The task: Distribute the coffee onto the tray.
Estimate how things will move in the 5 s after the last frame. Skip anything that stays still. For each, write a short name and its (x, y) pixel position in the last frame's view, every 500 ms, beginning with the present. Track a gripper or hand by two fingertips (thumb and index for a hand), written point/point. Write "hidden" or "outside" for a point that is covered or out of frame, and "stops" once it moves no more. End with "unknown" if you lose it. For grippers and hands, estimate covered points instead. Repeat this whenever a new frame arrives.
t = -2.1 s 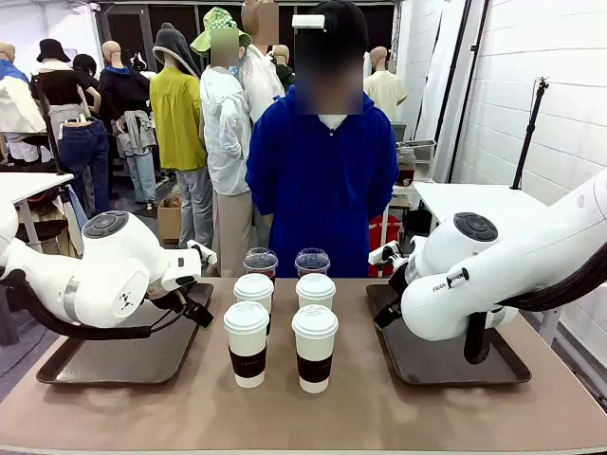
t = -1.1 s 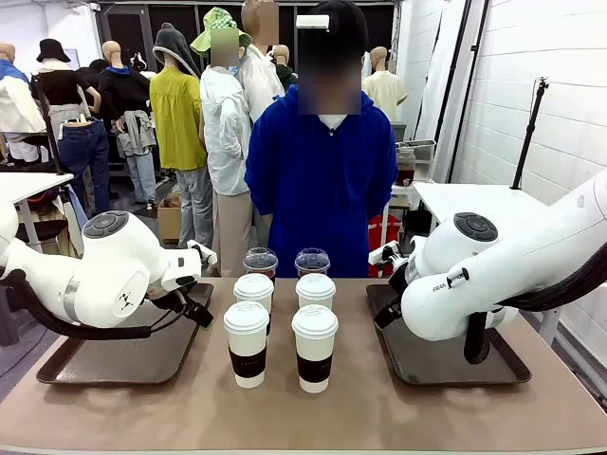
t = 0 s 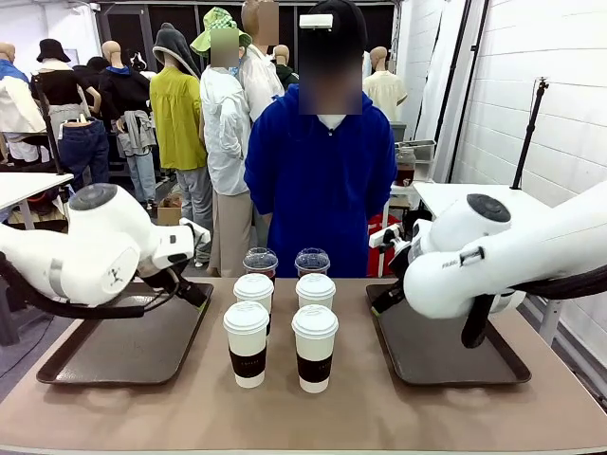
hand on the left: outside outside outside outside outside outside outside (247, 267)/(241, 275) (255, 241)/(252, 249) (294, 224)/(298, 233) (320, 276)/(331, 290)
robot's left gripper: (205, 309)/(178, 292) (196, 289)/(170, 269) (192, 286)/(166, 266) (193, 278)/(176, 256) (195, 269)/(185, 249) (201, 269)/(191, 252) stops
robot's right gripper: (402, 293)/(375, 309) (414, 265)/(391, 283) (418, 259)/(397, 278) (420, 247)/(402, 267) (418, 242)/(408, 263) (412, 244)/(406, 266) stops

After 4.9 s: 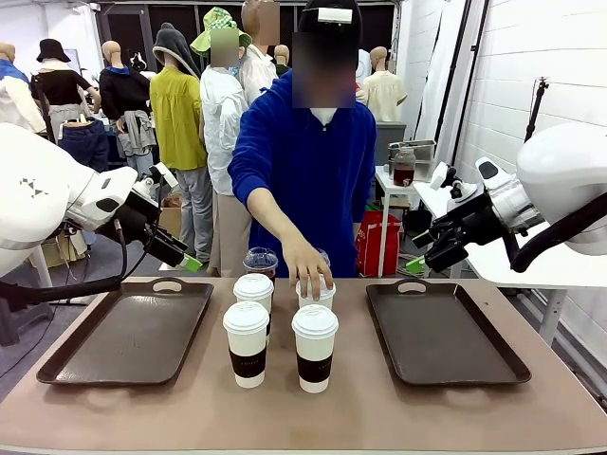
white paper coffee cup with black sleeve: (315, 311) (315, 311) (311, 273) (286, 213) (228, 193) (167, 214) (139, 248) (112, 283) (101, 297) stops
hand on the left: (320, 276)/(331, 289) (320, 277)/(331, 293) (313, 235)/(324, 248) (281, 176)/(292, 183) (222, 160)/(221, 164) (169, 181)/(149, 186) (146, 215)/(126, 222) (122, 249)/(103, 258) (110, 255)/(92, 265) (207, 263)/(199, 273) (257, 267)/(254, 278)
robot's right gripper: (415, 245)/(408, 267) (415, 245)/(409, 268) (416, 245)/(409, 267) (411, 234)/(408, 254) (404, 225)/(404, 244) (396, 243)/(399, 260) (394, 247)/(396, 262) (394, 246)/(397, 262) (388, 252)/(391, 267) (375, 261)/(379, 275) (361, 268)/(364, 281)

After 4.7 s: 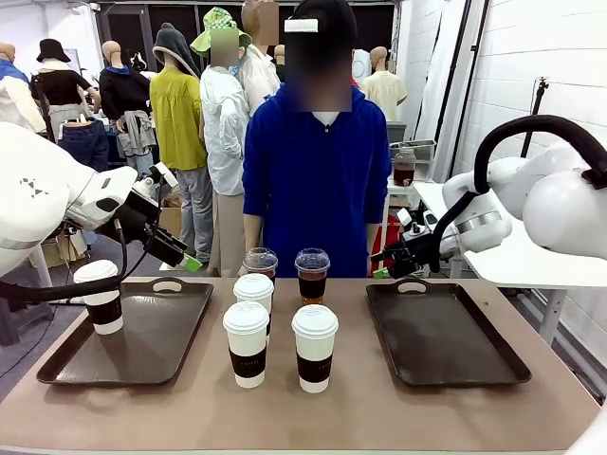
white paper coffee cup with black sleeve: (315, 347) (315, 347) (315, 347) (315, 347) (315, 347) (315, 347) (315, 347) (315, 347) (305, 302) (296, 257) (286, 211)
hand on the left: (256, 267)/(252, 278) (258, 266)/(254, 278) (260, 265)/(256, 278) (259, 264)/(255, 276) (252, 262)/(248, 274) (242, 251)/(238, 263) (249, 236)/(239, 247) (325, 293)/(316, 314) (312, 250)/(303, 270) (299, 208)/(290, 227) (285, 165)/(277, 183)
robot's right gripper: (370, 262)/(373, 276) (356, 272)/(360, 285) (353, 273)/(357, 286) (353, 273)/(357, 286) (341, 282)/(346, 295) (332, 279)/(337, 293) (325, 277)/(329, 291) (321, 278)/(325, 292) (316, 277)/(320, 291) (308, 277)/(312, 292) (304, 278)/(308, 291)

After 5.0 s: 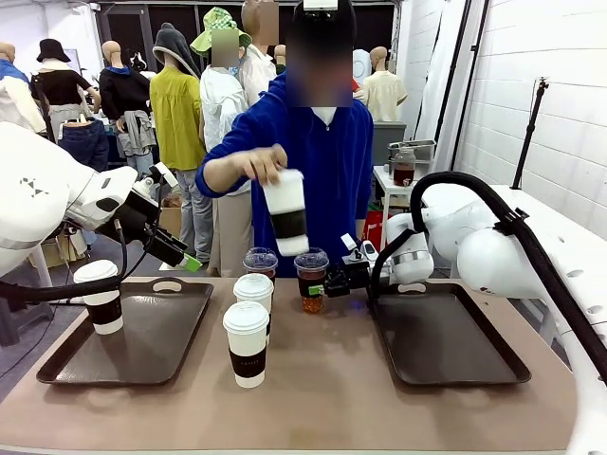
white paper coffee cup with black sleeve: (286, 211) (226, 231) (167, 251) (119, 267) (119, 273) stops
clear plastic iced coffee cup: (312, 280) (330, 271) (348, 263) (367, 259) (388, 275) (398, 286) (402, 292) (406, 296) (414, 306) (416, 314) (418, 321)
hand on the left: (285, 165)/(277, 183) (228, 190)/(215, 203) (171, 214)/(154, 224) (125, 234)/(104, 240) (122, 236)/(100, 243) (176, 249)/(160, 257) (252, 266)/(246, 275) (262, 264)/(258, 276) (259, 265)/(255, 277) (256, 266)/(251, 277) (247, 268)/(242, 278)
robot's right gripper: (304, 278)/(308, 291) (304, 278)/(308, 290) (321, 257)/(327, 269) (359, 256)/(371, 267) (378, 270)/(391, 282) (388, 286)/(401, 300) (388, 288)/(401, 302) (393, 292)/(405, 306) (401, 301)/(413, 318) (403, 308)/(415, 327) (405, 315)/(417, 333)

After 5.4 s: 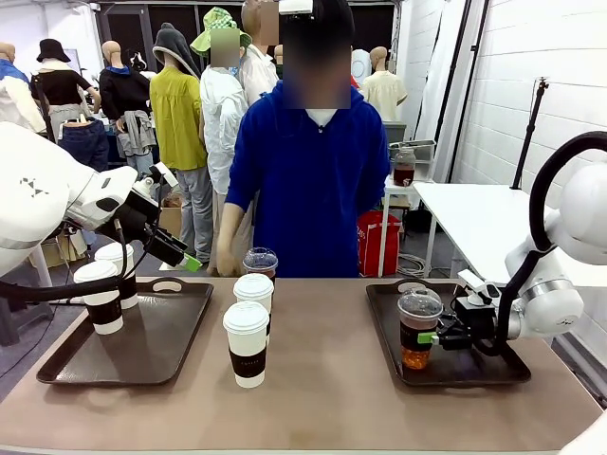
white paper coffee cup with black sleeve: (248, 343) (248, 343) (248, 343) (270, 285) (292, 226) (251, 186) (145, 259) (94, 302) (79, 319) (77, 323) (77, 323)
hand on the left: (238, 268)/(230, 276) (229, 234)/(214, 245) (272, 306)/(230, 321) (286, 244)/(251, 261) (299, 181)/(273, 200) (259, 148)/(238, 162) (155, 223)/(129, 232) (115, 268)/(76, 272) (102, 290)/(64, 286) (149, 254)/(127, 255) (200, 234)/(188, 242)
robot's right gripper: (405, 320)/(418, 338) (406, 320)/(419, 339) (407, 319)/(422, 340) (420, 323)/(434, 343) (447, 328)/(460, 348) (452, 329)/(465, 349) (452, 329)/(465, 349) (456, 312)/(466, 332) (442, 276)/(448, 293) (415, 269)/(419, 285) (395, 268)/(400, 282)

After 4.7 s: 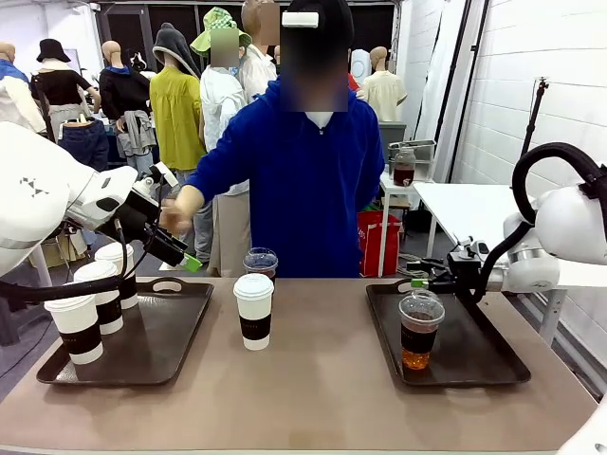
hand on the left: (184, 226)/(171, 232) (210, 239)/(200, 248) (236, 253)/(229, 264) (254, 265)/(249, 277) (239, 265)/(234, 276) (225, 266)/(219, 275) (206, 257)/(196, 266) (214, 256)/(204, 267) (228, 262)/(218, 273) (230, 262)/(219, 273) (229, 251)/(221, 261)
hand on the right: outside outside outside outside outside outside outside (349, 208)/(356, 221) (303, 235)/(310, 255) (242, 272)/(250, 299) (245, 270)/(252, 298)
robot's right gripper: (406, 268)/(411, 283) (394, 268)/(399, 283) (397, 268)/(402, 282) (392, 268)/(397, 283) (372, 263)/(375, 277) (355, 266)/(357, 279) (338, 270)/(340, 284) (319, 271)/(321, 284) (300, 273)/(303, 286) (292, 275)/(295, 288) (323, 272)/(326, 284)

